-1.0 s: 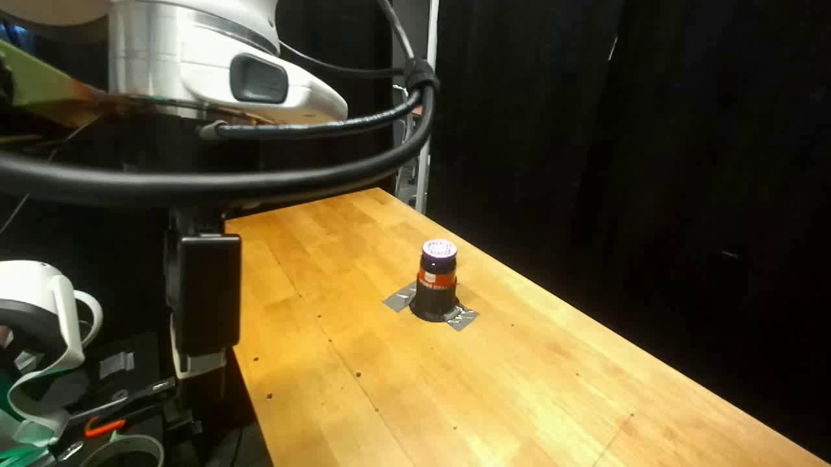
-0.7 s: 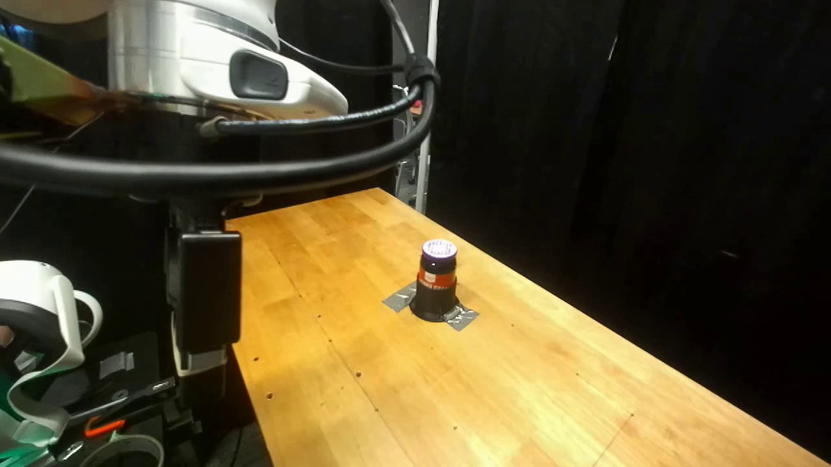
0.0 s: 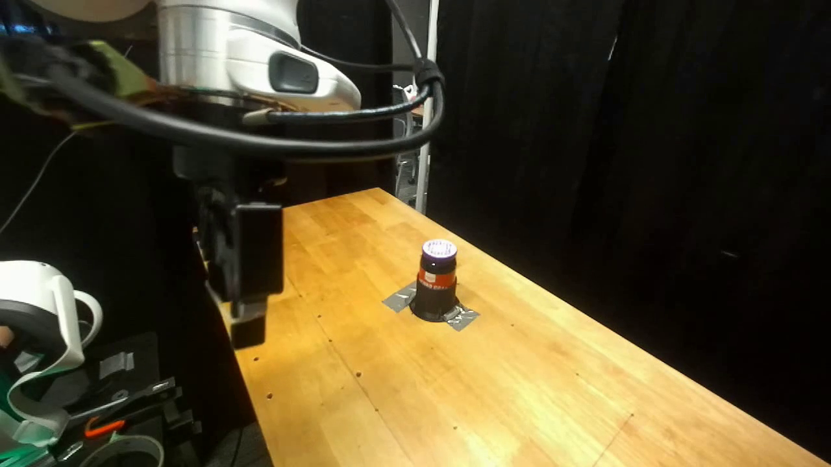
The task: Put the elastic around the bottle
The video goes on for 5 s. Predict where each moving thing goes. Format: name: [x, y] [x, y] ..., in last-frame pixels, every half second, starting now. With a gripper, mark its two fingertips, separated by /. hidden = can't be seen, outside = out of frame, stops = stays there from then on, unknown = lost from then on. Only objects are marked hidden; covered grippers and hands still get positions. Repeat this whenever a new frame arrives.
thin elastic band: [234, 301] [325, 219] [404, 197] [440, 220] [456, 253] [440, 260] stops
gripper: [249, 345]/[223, 305] [344, 239]/[311, 223] [420, 212]/[393, 195] [465, 243]/[439, 224] [468, 271]/[442, 249] [452, 278]/[426, 253] [441, 282]/[416, 256] [428, 295]/[410, 274] [423, 289]/[418, 284] [418, 274]/[415, 272] [402, 255]/[399, 254]

